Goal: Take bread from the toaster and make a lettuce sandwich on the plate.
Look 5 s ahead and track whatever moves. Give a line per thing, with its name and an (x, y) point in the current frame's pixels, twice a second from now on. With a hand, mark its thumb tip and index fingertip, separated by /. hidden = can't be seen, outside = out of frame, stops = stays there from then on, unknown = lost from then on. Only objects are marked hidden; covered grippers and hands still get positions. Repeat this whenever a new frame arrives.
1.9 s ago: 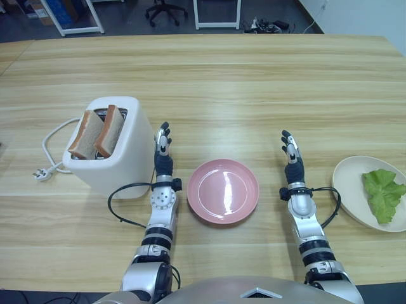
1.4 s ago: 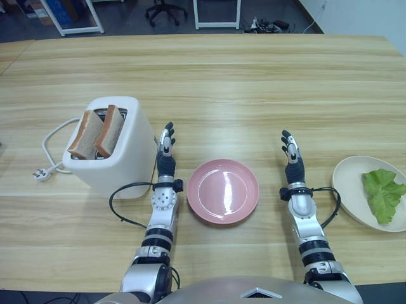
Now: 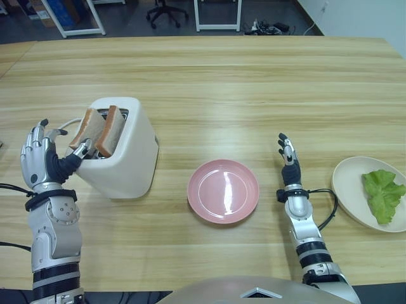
white bread slice: (90, 134) (90, 134) (16, 87) (173, 105) (228, 178) (227, 189) (223, 191) (218, 189) stops
green lettuce leaf: (383, 194) (383, 194) (383, 194) (383, 194) (383, 194) (383, 194) (383, 194) (383, 194) (383, 193) (384, 190) (353, 171)
left robot hand: (89, 141)/(66, 132) (86, 140)/(75, 134) (3, 111)/(0, 98) (134, 105)/(129, 92) (219, 165)/(217, 158) (218, 178)/(216, 160) (213, 178)/(204, 140) (199, 170)/(184, 123) (186, 167)/(172, 130) stops
right robot hand: (289, 157)/(281, 134) (290, 158)/(282, 135) (291, 158)/(283, 136) (291, 158)/(283, 136) (291, 159)/(283, 137) (290, 159)/(283, 138) (297, 153)/(294, 126) (332, 155)/(345, 132) (373, 178)/(402, 167) (378, 196)/(394, 183) (358, 179)/(361, 169)

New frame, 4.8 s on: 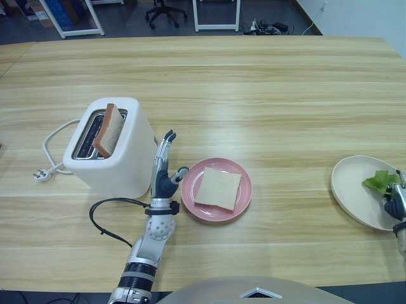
white bread slice: (110, 132) (110, 132) (110, 132) (110, 132) (110, 132) (110, 132) (110, 130) (78, 106) (96, 93) (197, 138) (205, 156)
green lettuce leaf: (384, 187) (306, 148) (235, 161) (213, 183) (216, 184) stops
left robot hand: (187, 169)/(175, 134) (181, 163)/(172, 131) (175, 162)/(170, 132) (172, 164)/(170, 134) (179, 162)/(159, 111) (168, 153)/(131, 97) (123, 137)/(87, 122) (67, 121)/(58, 112) (69, 109)/(67, 98) (179, 131)/(174, 123) (193, 144)/(189, 136)
right robot hand: (386, 196)/(390, 186) (316, 154)/(318, 142) (248, 166)/(245, 153) (218, 198)/(216, 170) (262, 178)/(256, 139) (310, 151)/(294, 110) (313, 152)/(294, 116) (313, 155)/(294, 119) (314, 155)/(295, 120) (313, 156)/(296, 122) (310, 158)/(293, 125)

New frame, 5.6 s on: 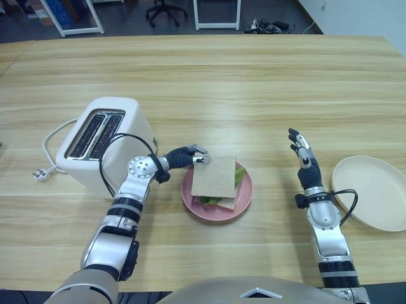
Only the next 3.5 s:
white bread slice: (216, 189) (211, 189) (206, 189) (207, 188) (216, 186) (222, 179) (224, 168) (226, 158)
white bread slice: (214, 177) (211, 180) (207, 182) (209, 182) (220, 180) (225, 172) (228, 162) (230, 151)
green lettuce leaf: (216, 184) (210, 184) (204, 184) (205, 183) (213, 182) (218, 175) (221, 165) (224, 154)
pink plate: (217, 189) (212, 189) (206, 188) (207, 187) (217, 186) (222, 179) (225, 168) (227, 157)
left robot hand: (209, 160)/(207, 153) (210, 159)/(208, 150) (211, 159)/(209, 147) (204, 157)/(199, 137) (185, 151)/(173, 116) (184, 155)/(171, 121) (194, 166)/(186, 143) (203, 177)/(201, 165)
right robot hand: (305, 160)/(290, 129) (271, 186)/(257, 153) (237, 213)/(225, 176) (221, 225)/(213, 181) (233, 214)/(231, 160) (239, 206)/(239, 157) (241, 199)/(240, 167) (243, 192)/(241, 176)

